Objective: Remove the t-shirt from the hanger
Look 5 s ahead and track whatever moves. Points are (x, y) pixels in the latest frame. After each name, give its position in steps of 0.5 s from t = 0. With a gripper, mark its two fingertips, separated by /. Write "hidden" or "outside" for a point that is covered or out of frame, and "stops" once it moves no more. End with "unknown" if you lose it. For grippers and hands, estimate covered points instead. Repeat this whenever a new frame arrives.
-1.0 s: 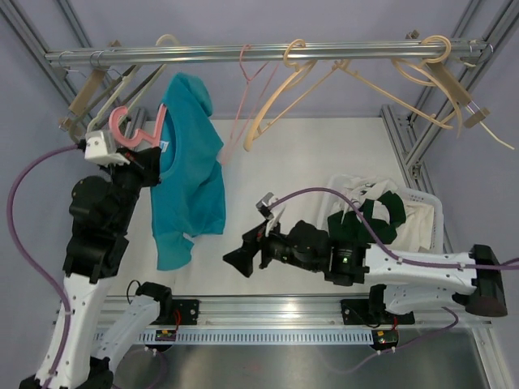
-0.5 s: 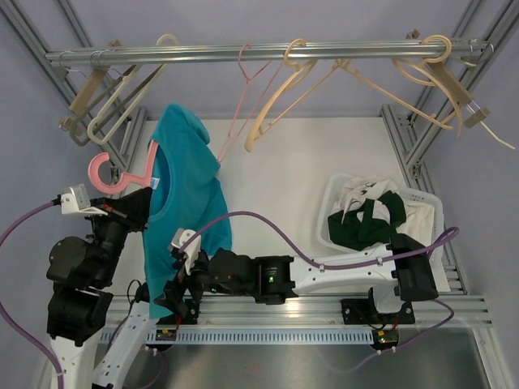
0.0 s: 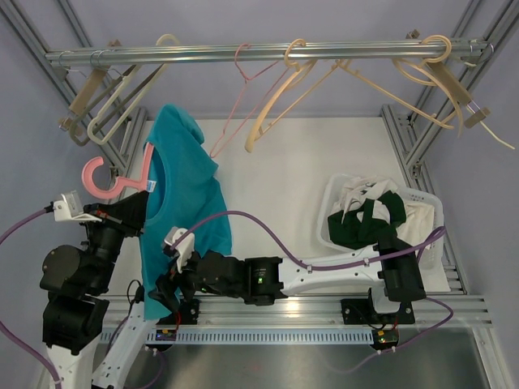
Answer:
teal t-shirt: (181, 206) (182, 199) (182, 185) (176, 159) (175, 212) (185, 221) (195, 228) (228, 219) (312, 188) (343, 189) (357, 203)
thick pink plastic hanger: (144, 189) (144, 180) (148, 152) (136, 152) (135, 229) (141, 244) (147, 257) (159, 245) (179, 240) (172, 238) (166, 234)
robot's left gripper: (144, 190)/(145, 190) (145, 181)/(146, 181) (148, 154)/(148, 153) (128, 150)/(128, 150) (122, 227)/(123, 227) (132, 251)/(132, 252) (133, 259)/(134, 260) (141, 251)/(142, 252) (159, 246)/(159, 247) stops
robot's right gripper: (151, 293)/(168, 266) (164, 282)/(168, 277) (176, 292)/(176, 292) (199, 282)/(199, 282) (203, 240)/(203, 240) (199, 212)/(210, 198) (194, 224)/(194, 222) (245, 208)/(245, 208) (327, 164)/(327, 164) (446, 98)/(446, 98) (412, 149)/(412, 149)

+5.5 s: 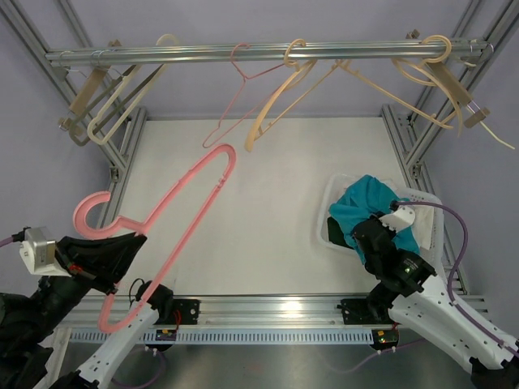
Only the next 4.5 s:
teal t-shirt: (371, 217) (366, 217) (365, 219) (362, 223) stops
thick pink plastic hanger: (160, 230) (148, 217) (149, 197) (159, 161) (184, 117) (191, 104) (195, 104) (197, 106) (198, 104) (199, 102)
robot's left gripper: (143, 233)/(144, 233) (145, 211)/(145, 212) (135, 198)/(135, 198) (155, 145)/(156, 145) (182, 102)/(183, 102) (189, 89)/(189, 89) (194, 90)/(195, 90) (193, 93)/(198, 93) (178, 96)/(206, 95) (149, 148)/(181, 149)
robot's right gripper: (364, 222)/(364, 222) (342, 220)/(350, 228) (364, 202)/(382, 216) (364, 210)/(364, 210) (348, 212)/(353, 212) (330, 216)/(341, 213) (324, 216)/(334, 213) (322, 217)/(332, 214) (321, 216)/(332, 213) (323, 213)/(340, 206)

